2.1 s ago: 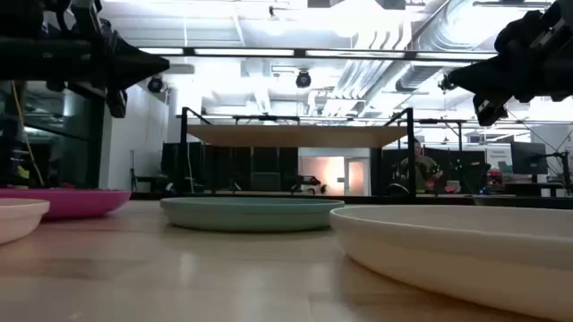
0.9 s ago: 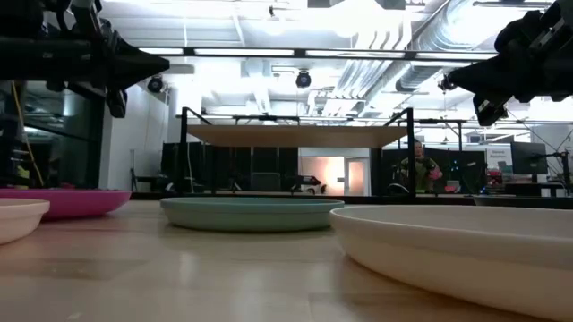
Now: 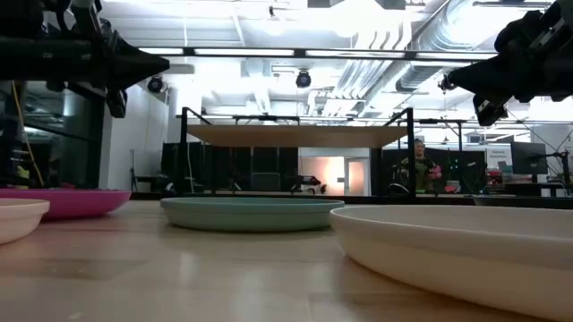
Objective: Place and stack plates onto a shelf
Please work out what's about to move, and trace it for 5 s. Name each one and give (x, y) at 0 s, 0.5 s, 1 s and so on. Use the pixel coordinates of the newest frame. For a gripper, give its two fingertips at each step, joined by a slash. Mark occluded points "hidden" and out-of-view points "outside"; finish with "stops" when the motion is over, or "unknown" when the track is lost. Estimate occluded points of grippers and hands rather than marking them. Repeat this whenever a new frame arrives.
robot's right gripper: (449, 79)/(449, 79) (449, 79)/(449, 79) (449, 79)/(449, 79) (449, 79)/(449, 79) (449, 79)/(449, 79) (449, 79)/(449, 79) (449, 79)/(449, 79) (449, 79)/(449, 79) (449, 79)/(449, 79) (450, 25)/(450, 25) (442, 0)/(441, 6)

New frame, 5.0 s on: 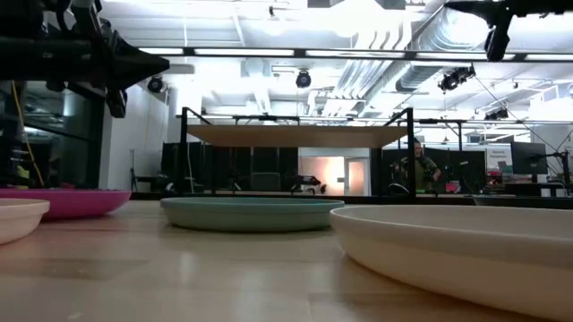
black plate: (539, 206) (539, 206) (539, 206) (539, 206) (539, 206) (537, 206) (443, 123) (338, 14) (340, 80) (344, 108) (346, 110)
robot's right gripper: (442, 0)/(441, 6) (494, 80)/(499, 98) (495, 130)/(513, 138) (504, 175)/(542, 174) (500, 218)/(533, 213) (518, 215)/(519, 214) (440, 85)/(440, 85) outside (354, 66)/(354, 66) (363, 103)/(363, 103) (363, 105)/(363, 105)

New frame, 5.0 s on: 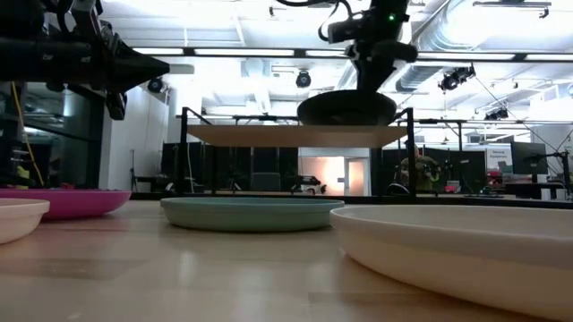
robot's left gripper: (170, 68)/(170, 68) (170, 68)/(170, 68) (170, 68)/(170, 68) (170, 68)/(170, 68) (170, 68)/(170, 68) (170, 68)/(170, 68) (170, 68)/(170, 68) (170, 69)/(170, 69) (170, 60)/(170, 60) outside outside
robot's right gripper: (363, 104)/(363, 104) (358, 104)/(358, 104) (359, 104)/(359, 104) (362, 103)/(359, 101) (408, 72)/(406, 77) (419, 26)/(419, 45) outside/(387, 15) outside outside outside outside

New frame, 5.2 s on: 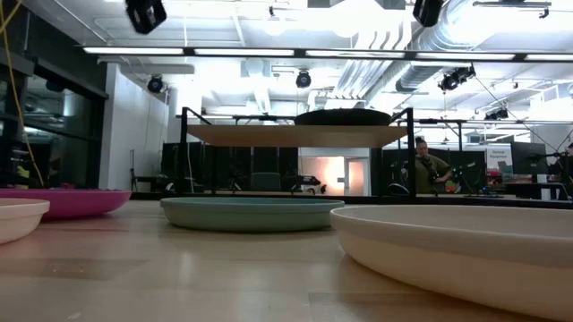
magenta plate: (49, 203) (49, 203) (49, 203) (52, 181) (68, 111) (233, 33) (308, 62) (343, 98) (346, 107) (344, 115) (344, 115)
robot's left gripper: outside (67, 144)/(71, 128) (71, 207)/(84, 210) (80, 215)/(82, 217) (49, 46)/(49, 46) outside (314, 71)/(314, 71) (330, 99)/(330, 99) (335, 93)/(334, 96) (304, 31)/(308, 25) outside
robot's right gripper: outside outside outside outside/(384, 3) outside/(383, 2) outside outside outside outside outside outside

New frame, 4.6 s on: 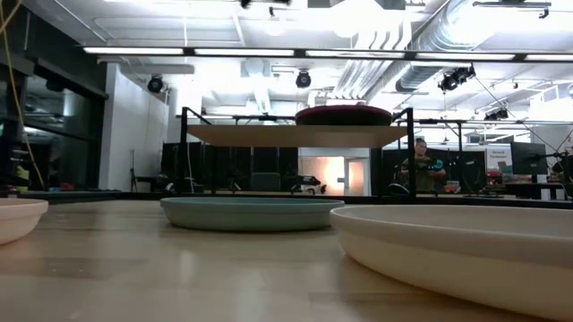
green plate: (252, 214) (252, 214) (252, 214) (252, 214) (252, 214) (252, 214) (259, 186) (256, 72) (245, 84) (247, 112) (248, 117)
robot's left gripper: (291, 3)/outside outside outside outside outside outside outside outside stops
robot's right gripper: outside outside outside (311, 129)/(325, 142) (324, 197)/(343, 206) (328, 208)/(344, 215) (331, 198)/(332, 199) (315, 78)/(315, 78) (288, 86)/(288, 86) (287, 109)/(287, 109) (290, 111)/(291, 112)

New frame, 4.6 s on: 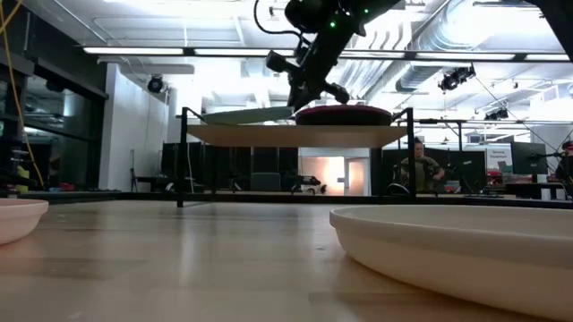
pale pink plate: (12, 220) (12, 220) (12, 220) (12, 220) (12, 220) (12, 220) (12, 220) (12, 220) (12, 220) (18, 221) (89, 131)
robot's left gripper: outside outside outside outside outside outside outside (160, 32)/(148, 6) (40, 167)/outside (10, 238)/outside (107, 115)/(106, 114)
robot's right gripper: (289, 111)/(289, 111) (289, 111)/(292, 113) (293, 83)/(306, 89) (326, 2)/(333, 15) outside outside outside outside outside outside outside

